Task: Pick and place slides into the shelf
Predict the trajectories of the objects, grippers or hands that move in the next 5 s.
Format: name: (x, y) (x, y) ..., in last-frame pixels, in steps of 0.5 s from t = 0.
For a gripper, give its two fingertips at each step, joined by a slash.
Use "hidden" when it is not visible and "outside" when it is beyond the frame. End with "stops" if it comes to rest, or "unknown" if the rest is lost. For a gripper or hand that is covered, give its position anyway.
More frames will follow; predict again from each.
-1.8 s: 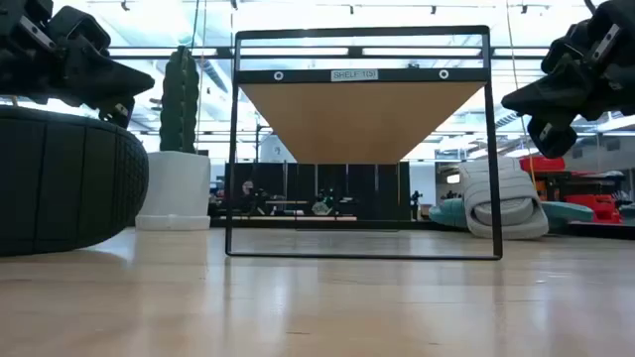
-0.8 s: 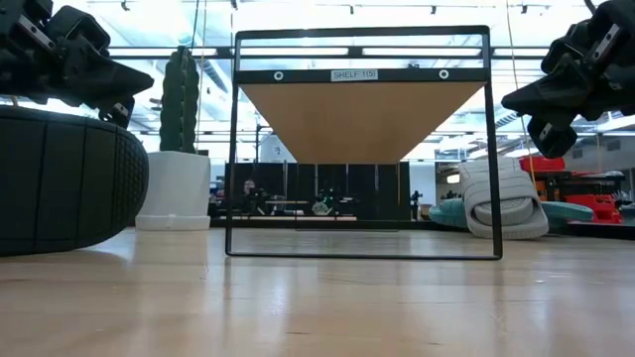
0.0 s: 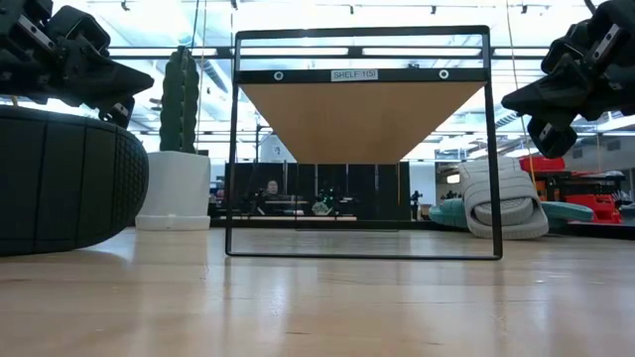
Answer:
robot's left gripper: (151, 81)/(150, 79) (154, 80)/(153, 78) (156, 70)/(155, 67) (159, 64)/(158, 61) outside outside outside outside outside outside outside

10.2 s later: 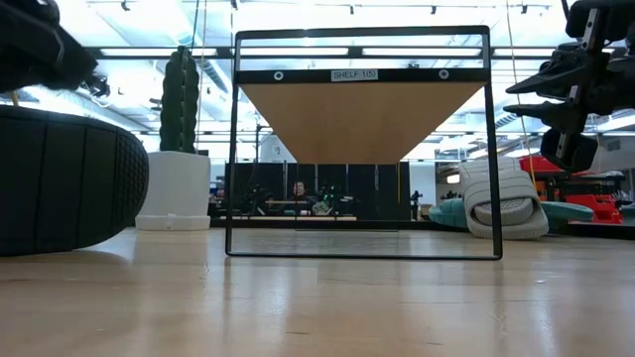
black slide sandal: (58, 179) (60, 179) (71, 130) (104, 25) (220, 12) (274, 6) (289, 25) (290, 45) (303, 52) (322, 54) (317, 59)
robot's left gripper: outside outside outside (95, 33)/(132, 23) outside outside (257, 28)/outside (267, 56)/(276, 28) (296, 63)/(304, 36) (323, 70)/(324, 45) (319, 77)/(317, 51)

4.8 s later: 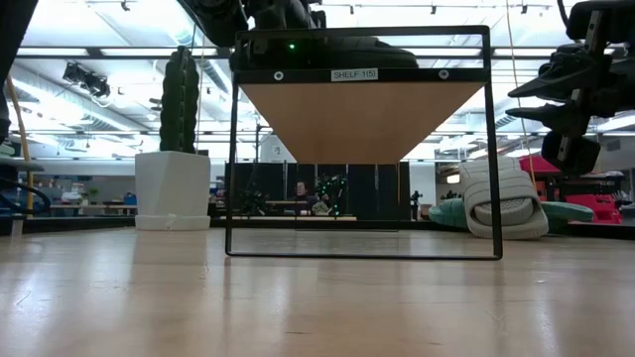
black slide sandal: (321, 59) (312, 59) (310, 64) (309, 69) (310, 73) (315, 74) (319, 78) (319, 83) (321, 92) (322, 95) (327, 98)
robot's left gripper: (322, 76)/(320, 50) (313, 77)/(312, 50) (303, 81)/(305, 55) (321, 90)/(321, 65) (328, 88)/(328, 64) (335, 86)/(335, 62) (331, 92)/(335, 69) (318, 77)/(328, 55) (311, 97)/(321, 76) (312, 99)/(322, 78) (315, 96)/(326, 75)

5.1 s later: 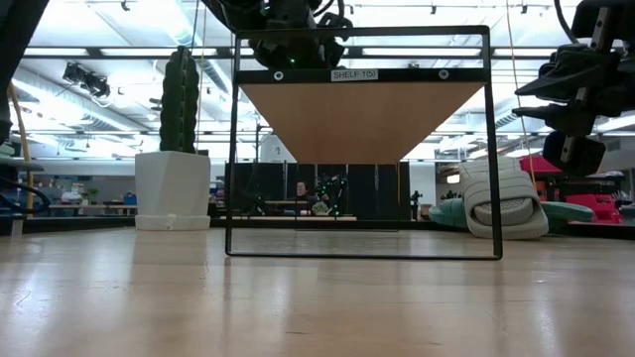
black slide sandal: (328, 98) (334, 102) (340, 106) (345, 109) (350, 112) (353, 112) (354, 112) (354, 111) (354, 110) (354, 110) (360, 113)
robot's left gripper: (315, 96)/(328, 76) (319, 92)/(331, 72) (343, 88)/(357, 69) (336, 96)/(350, 76) (341, 115)/(351, 94) (341, 117)/(354, 91) (344, 121)/(360, 86) stops

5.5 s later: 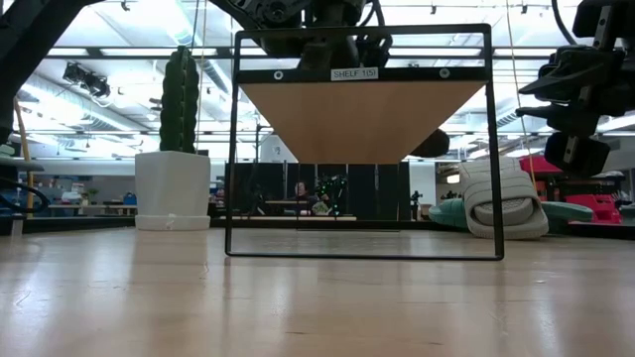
wooden shelf with black metal frame: (359, 136) (359, 136) (358, 136) (356, 135) (362, 135) (374, 134) (386, 130) (391, 129) stops
robot's left gripper: (353, 121)/(372, 83) (352, 118)/(375, 81) (333, 127)/(355, 92) (332, 122)/(354, 91) (322, 117)/(347, 90) (324, 124)/(354, 98) (330, 122)/(362, 94) (318, 119)/(360, 89) (311, 119)/(356, 90) (313, 90)/(359, 55) (325, 45)/outside
robot's right gripper: (521, 95)/(518, 113) (523, 95)/(520, 112) (524, 94)/(521, 112) (526, 93)/(523, 111) (526, 93)/(523, 111) (526, 93)/(523, 111) (528, 92)/(525, 111) (529, 92)/(526, 110) (530, 92)/(527, 111) (527, 77)/(523, 96) (491, 77)/(488, 93)

